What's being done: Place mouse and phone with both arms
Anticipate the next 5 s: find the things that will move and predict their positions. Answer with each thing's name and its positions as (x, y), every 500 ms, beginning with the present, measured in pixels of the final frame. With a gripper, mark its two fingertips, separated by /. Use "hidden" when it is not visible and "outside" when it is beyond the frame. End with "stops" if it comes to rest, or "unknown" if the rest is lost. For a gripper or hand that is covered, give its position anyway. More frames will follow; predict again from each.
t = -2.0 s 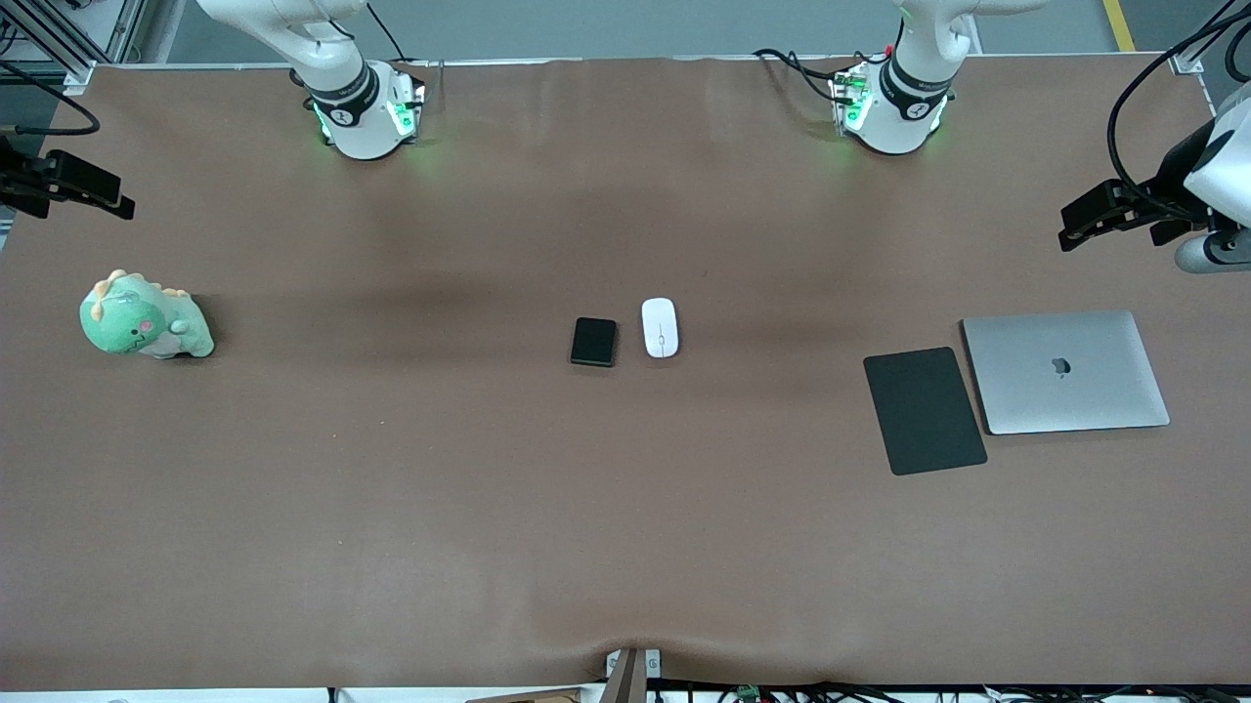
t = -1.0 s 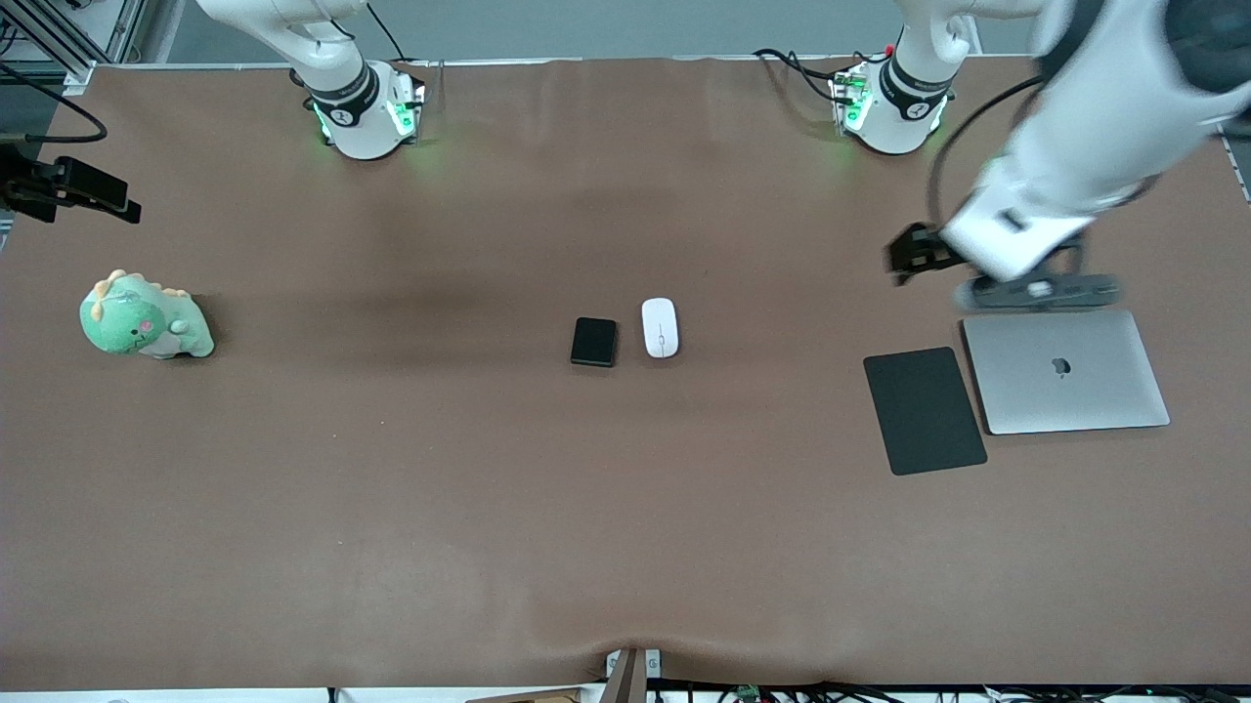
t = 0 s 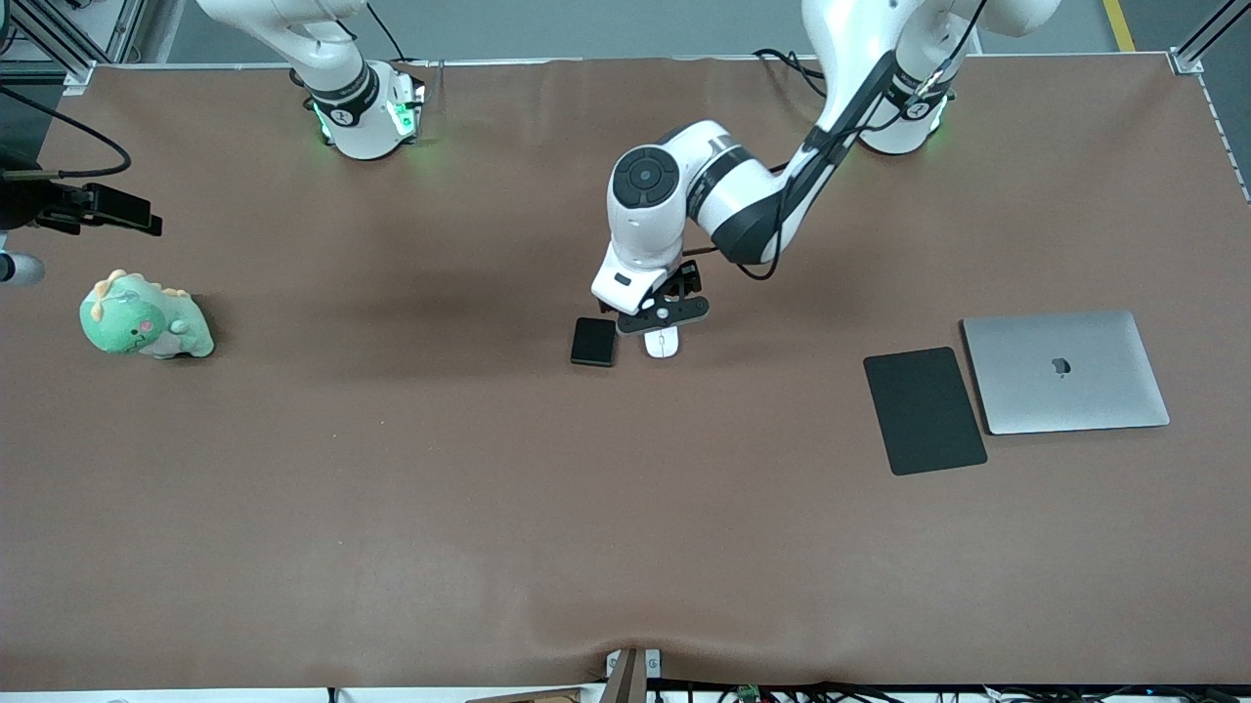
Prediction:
white computer mouse: (661, 326) (661, 326) (661, 326) (661, 326) (661, 326) (734, 351) (820, 381) (906, 410) (923, 416) stops
robot's left gripper: (622, 311)/(676, 299) (635, 324)/(684, 312) (635, 327)/(683, 316) (637, 327)/(684, 317) (644, 326)/(674, 321) (694, 354)/(728, 349) (840, 396)/(877, 394) (899, 412)/(934, 412) stops
robot's right gripper: (85, 227)/(159, 228) (102, 232)/(174, 233) (115, 264)/(186, 259) (150, 275)/(216, 268) (203, 282)/(269, 278) (266, 301)/(328, 300) (348, 311)/(409, 310) (408, 309)/(468, 309) (480, 314)/(536, 319) (522, 324)/(575, 329) (543, 332)/(594, 337)

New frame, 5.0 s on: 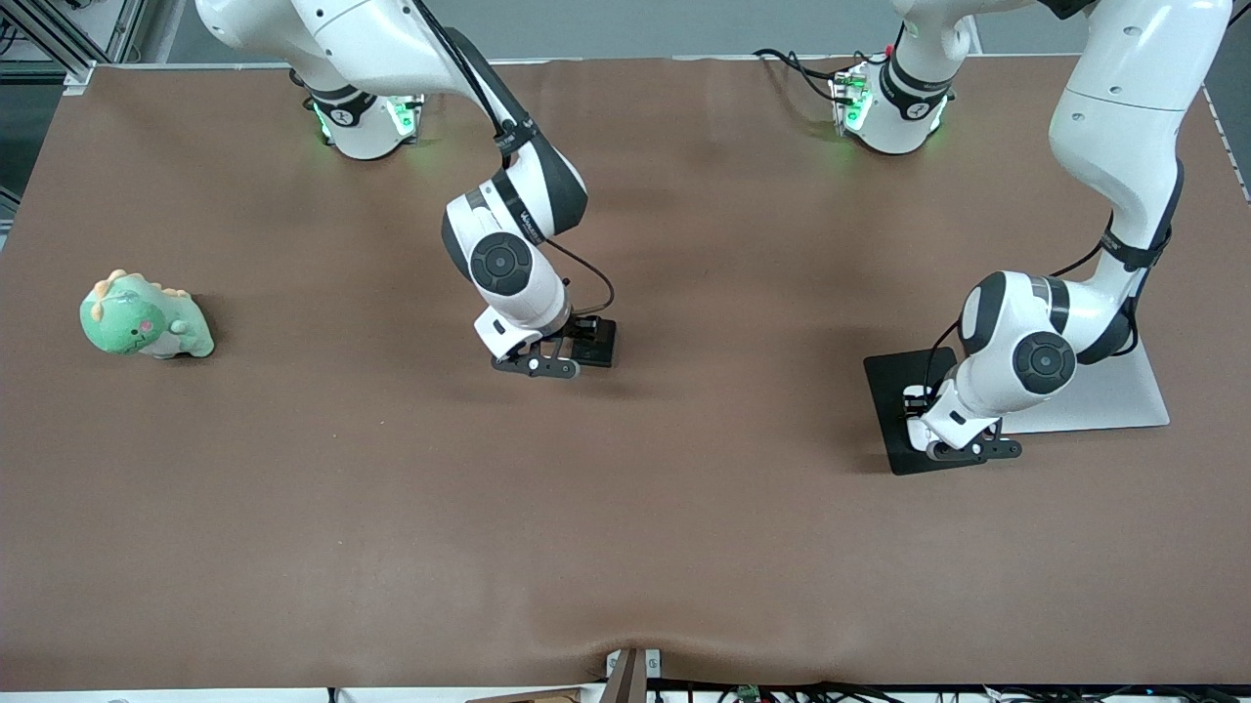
small black phone: (594, 342) (594, 342) (594, 342) (594, 342) (594, 342) (580, 350) (542, 365) (477, 359) (417, 354) (366, 348) (324, 340)
robot's left gripper: (904, 414)/(941, 412) (924, 429)/(980, 426) (980, 407)/(1051, 403) (1034, 357)/(1118, 349) (1044, 318)/(1131, 309) (1042, 305)/(1128, 292) (1037, 301)/(1122, 289) (1036, 298)/(1121, 286) stops
robot's right gripper: (542, 332)/(593, 337) (563, 339)/(611, 344) (569, 340)/(616, 346) (571, 337)/(618, 342) (576, 338)/(614, 344) (558, 340)/(597, 349) (520, 357)/(559, 368) (458, 351)/(497, 359) (399, 350)/(440, 354) (346, 346)/(386, 347) (300, 339)/(338, 338)

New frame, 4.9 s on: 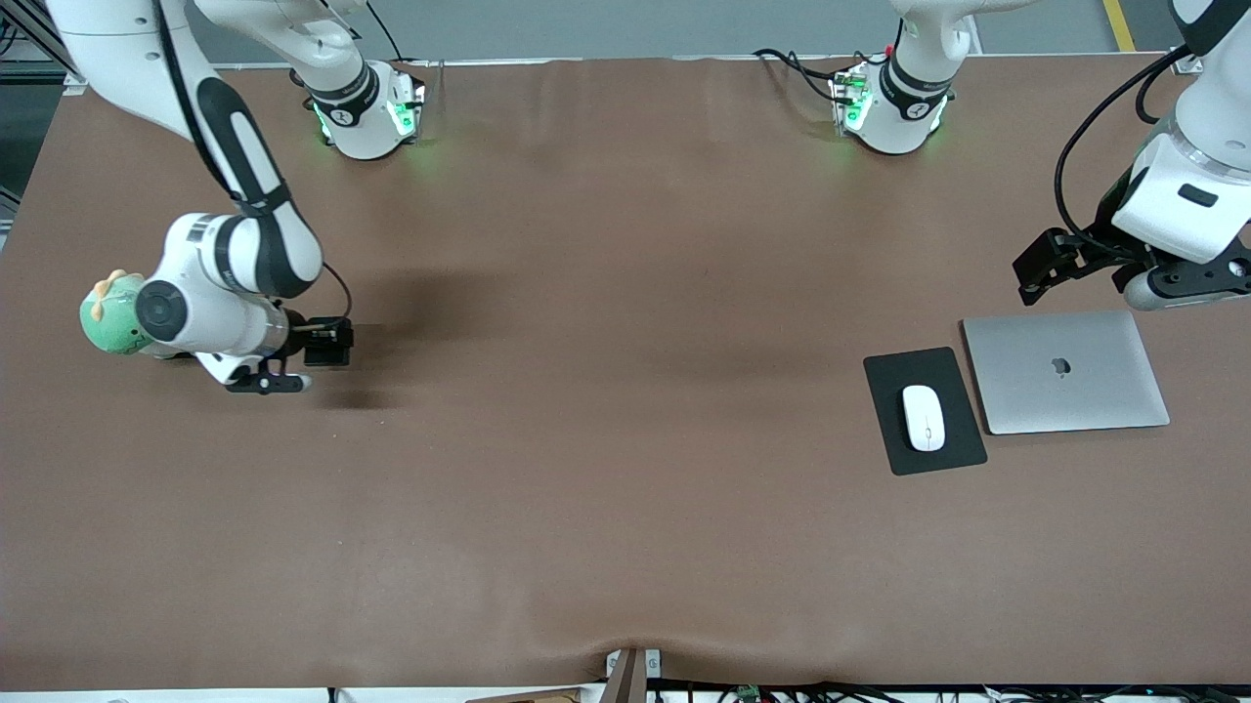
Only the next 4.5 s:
small black phone: (328, 342) (306, 331) (290, 327) stops
robot's left gripper: (1028, 298)/(1113, 286) (1026, 298)/(1111, 286) (1026, 298)/(1111, 286) (1019, 296)/(1102, 286) (1015, 290)/(1096, 280) (1016, 289)/(1098, 279) (1038, 274)/(1123, 268) (1055, 256)/(1142, 251) stops
robot's right gripper: (310, 341)/(348, 340) (285, 329)/(322, 329) (268, 324)/(305, 324) (264, 324)/(308, 324) (243, 349)/(291, 350) (190, 357)/(242, 355) (134, 350)/(192, 347) (80, 332)/(146, 330) (57, 279)/(125, 281) (29, 221)/(101, 227)

